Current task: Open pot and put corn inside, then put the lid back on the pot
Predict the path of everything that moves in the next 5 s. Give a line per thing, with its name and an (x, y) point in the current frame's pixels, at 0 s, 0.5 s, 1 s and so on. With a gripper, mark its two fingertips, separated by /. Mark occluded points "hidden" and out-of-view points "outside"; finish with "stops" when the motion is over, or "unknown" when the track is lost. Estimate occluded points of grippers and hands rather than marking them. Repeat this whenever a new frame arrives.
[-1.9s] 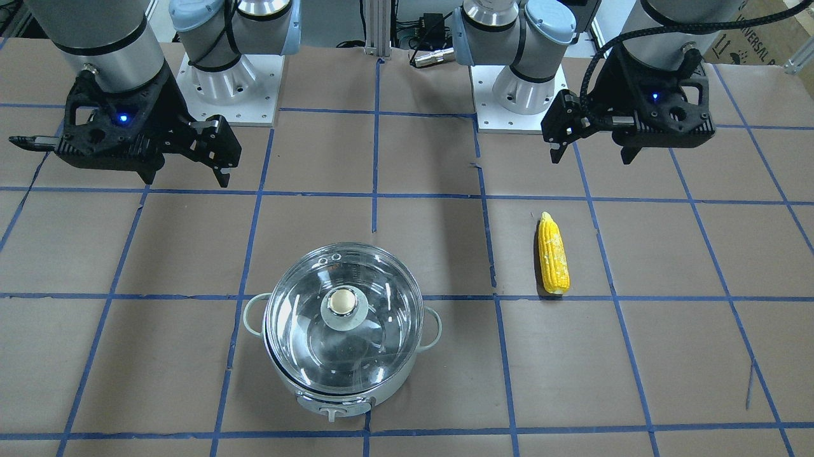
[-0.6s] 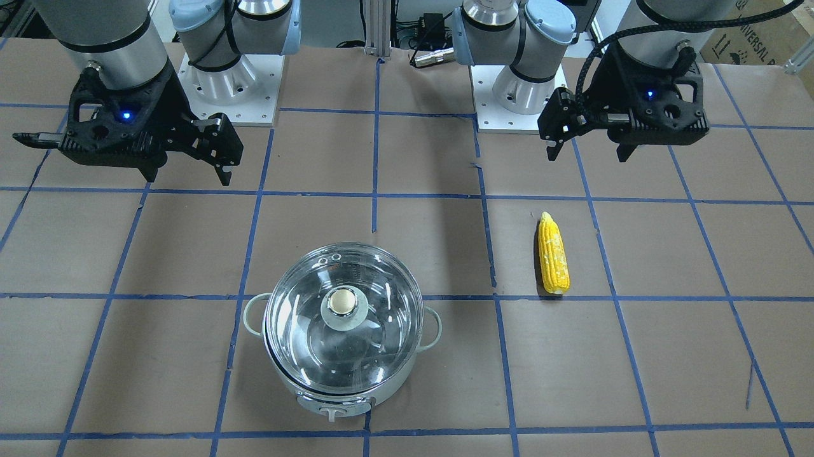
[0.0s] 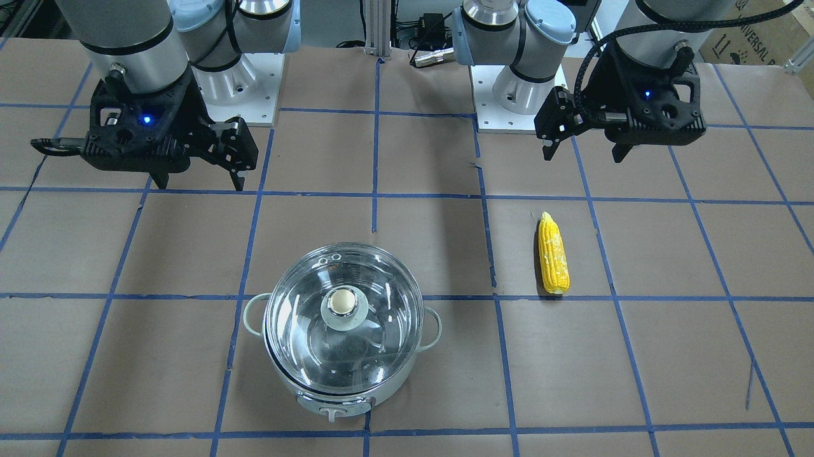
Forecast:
robot's right gripper: (240, 189)/(170, 187) (316, 231)/(247, 238) (350, 277)/(285, 286) (359, 298)/(299, 308) (360, 302)/(301, 312) (359, 309)/(301, 319) (360, 314)/(303, 324) (359, 318)/(305, 327) (354, 321)/(311, 328) (339, 324)/(328, 326) (336, 325)/(333, 326)

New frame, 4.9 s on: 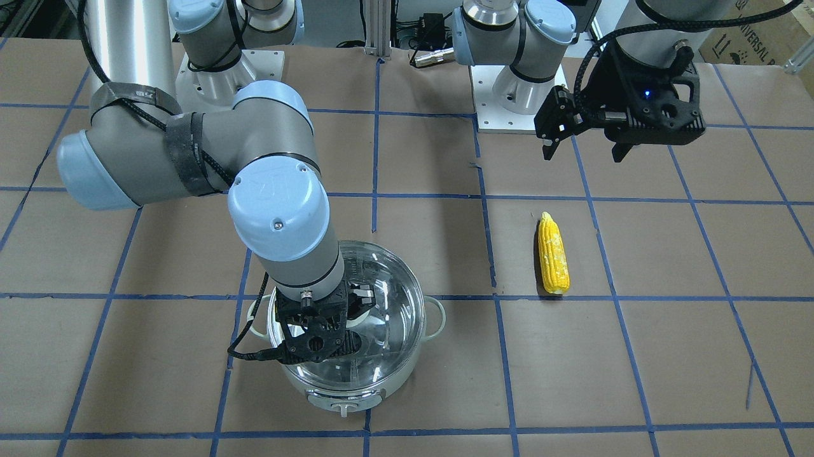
glass pot lid: (346, 315) (346, 315) (347, 315) (347, 315) (346, 315) (331, 312) (294, 303) (257, 295) (190, 240) (165, 188) (173, 147)
robot's left gripper: (612, 159)/(549, 156) (612, 159)/(549, 156) (612, 159)/(549, 156) (612, 159)/(549, 156) (612, 159)/(549, 156) (612, 159)/(549, 156) (612, 159)/(549, 156) (609, 161)/(547, 157) (609, 216)/(557, 207) (586, 255)/(541, 248) (572, 271)/(530, 265)
robot's right gripper: (335, 325)/(333, 326) (356, 320)/(316, 325) (370, 312)/(313, 320) (373, 307)/(317, 315) (367, 303)/(315, 311) (355, 309)/(323, 314) (348, 304)/(314, 309) (290, 286)/(250, 291) (205, 229)/(160, 233) (171, 160)/(125, 164) (187, 126)/(146, 130)

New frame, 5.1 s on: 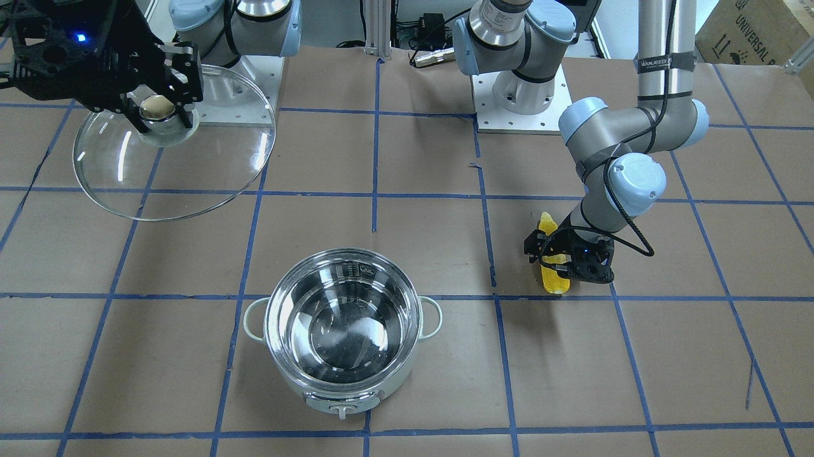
glass pot lid: (174, 142) (179, 142) (183, 143) (187, 144) (189, 145) (190, 145) (190, 148) (193, 154) (236, 205) (279, 256) (316, 299)
yellow corn cob: (553, 254) (554, 255) (533, 263) (453, 291) (394, 311) (354, 322) (349, 327) (345, 331) (351, 331) (356, 330) (361, 330)
robot's left gripper: (571, 272)/(530, 266) (561, 274)/(539, 271) (554, 280)/(540, 278) (482, 306)/(465, 302) (381, 322)/(364, 318) (368, 338)/(346, 334) (412, 326)/(352, 317) (524, 285)/(461, 278) (613, 189)/(552, 188) (611, 174)/(546, 172) (606, 164)/(542, 161)
robot's right gripper: (189, 126)/(148, 129) (192, 128)/(152, 131) (197, 126)/(158, 129) (201, 128)/(163, 131) (203, 130)/(165, 133) (202, 130)/(165, 133) (202, 130)/(165, 133) (205, 138)/(168, 140) (246, 201)/(209, 203) (309, 254)/(275, 257) (331, 292)/(298, 294)

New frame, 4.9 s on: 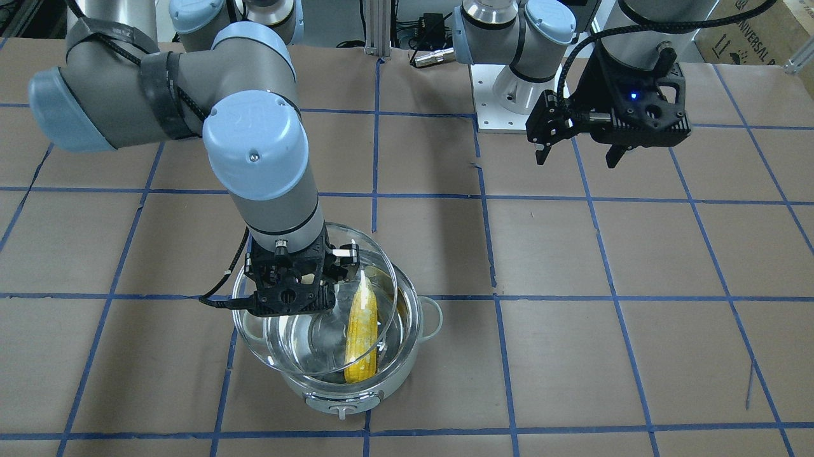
glass pot lid: (314, 298) (323, 305) (333, 312) (341, 319) stops
robot's left gripper: (607, 166)/(543, 163) (613, 155)/(549, 154) (624, 154)/(559, 155) (615, 162)/(550, 157) stops
robot's right gripper: (329, 287)/(296, 290) (337, 305)/(304, 307) (348, 315)/(316, 317) (356, 313)/(324, 315) (357, 315)/(325, 317) (356, 314)/(325, 316) (356, 311)/(324, 313) (357, 311)/(324, 313) (359, 312)/(297, 315) (288, 291)/(215, 287) (223, 224)/(150, 218)

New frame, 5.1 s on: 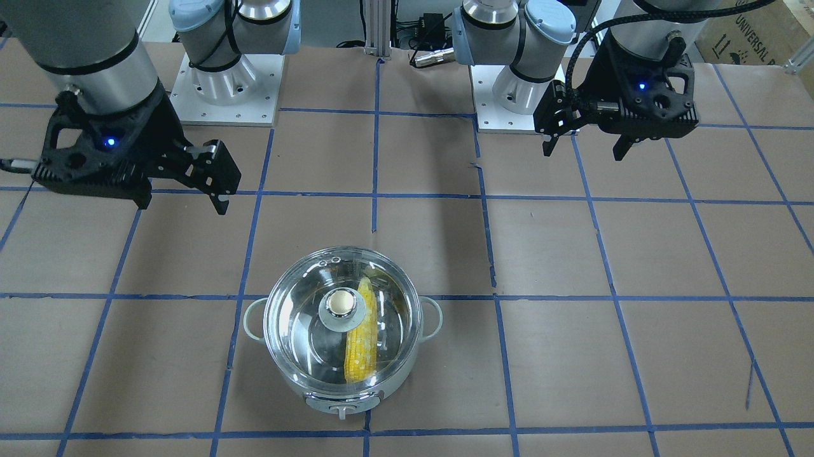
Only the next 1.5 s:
robot's right gripper: (221, 215)/(149, 209) (211, 171)/(143, 164) stops

